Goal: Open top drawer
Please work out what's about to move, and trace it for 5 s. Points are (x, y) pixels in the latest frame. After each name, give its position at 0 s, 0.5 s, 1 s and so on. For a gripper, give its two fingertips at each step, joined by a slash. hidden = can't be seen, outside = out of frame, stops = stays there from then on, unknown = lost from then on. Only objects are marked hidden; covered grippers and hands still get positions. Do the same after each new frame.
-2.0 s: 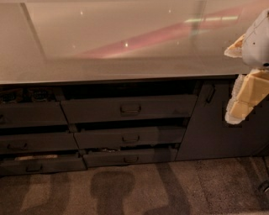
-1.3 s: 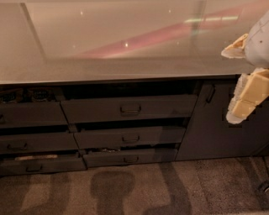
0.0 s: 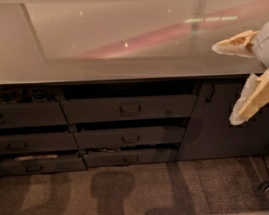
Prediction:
robot gripper: (213, 48)/(234, 123) (211, 51)/(231, 124) (209, 54)/(227, 126) (207, 60)/(224, 128) (204, 72)/(219, 131) (202, 81)/(216, 133) (201, 83)/(216, 133) (197, 85)/(208, 132) (195, 87)/(204, 131) (186, 89)/(196, 134) (162, 97)/(176, 142)

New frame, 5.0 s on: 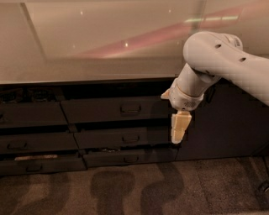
robot gripper: (162, 97)/(176, 142) (163, 96)/(177, 142) (164, 93)/(179, 144) (163, 92)/(177, 144) (165, 91)/(178, 139) (167, 90)/(179, 136) (169, 92)/(180, 134) (163, 92)/(175, 132) (156, 92)/(169, 130) (152, 92)/(166, 129) (154, 93)/(167, 130)

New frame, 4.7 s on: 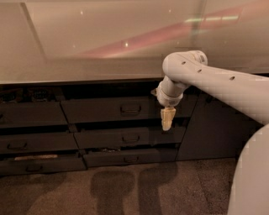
robot gripper: (152, 92)/(166, 129) (155, 94)/(168, 130) (156, 94)/(170, 132) (156, 95)/(168, 128) (157, 96)/(164, 121) (157, 97)/(161, 114) (157, 97)/(161, 113) stops

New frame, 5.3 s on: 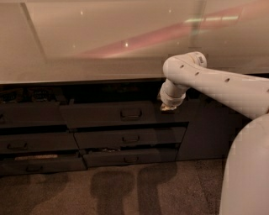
dark gray drawer: (130, 110) (130, 111) (130, 112) (130, 113) (130, 113) (130, 115) (130, 115) (130, 116) (130, 117) (130, 119) (130, 120)
robot gripper: (158, 100)/(161, 110) (159, 103)/(162, 110) (159, 104)/(162, 111) (159, 105)/(162, 112) (160, 106)/(163, 113) (160, 107)/(163, 115) (160, 109)/(163, 117) (160, 109)/(163, 117) (161, 110)/(164, 118) (161, 113)/(164, 121) (163, 115)/(165, 122)

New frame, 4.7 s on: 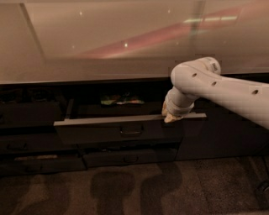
robot gripper: (162, 115)/(165, 122) (163, 116)/(165, 122) (162, 118)/(165, 125) (161, 121)/(165, 128) (163, 133)/(165, 136) (159, 166)/(161, 170) (157, 176)/(159, 180) (156, 174)/(158, 178) (160, 164)/(162, 168) (165, 153)/(167, 156) (169, 142)/(171, 145)

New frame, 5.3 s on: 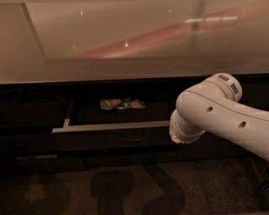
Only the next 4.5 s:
robot gripper: (171, 134)/(172, 138) (173, 131)/(175, 135) (173, 129)/(174, 133) (172, 128)/(173, 132) (172, 121)/(173, 125) (172, 110)/(174, 113) (170, 106)/(171, 110) (167, 110)/(169, 113) (165, 113)/(167, 116) (160, 115)/(162, 118)

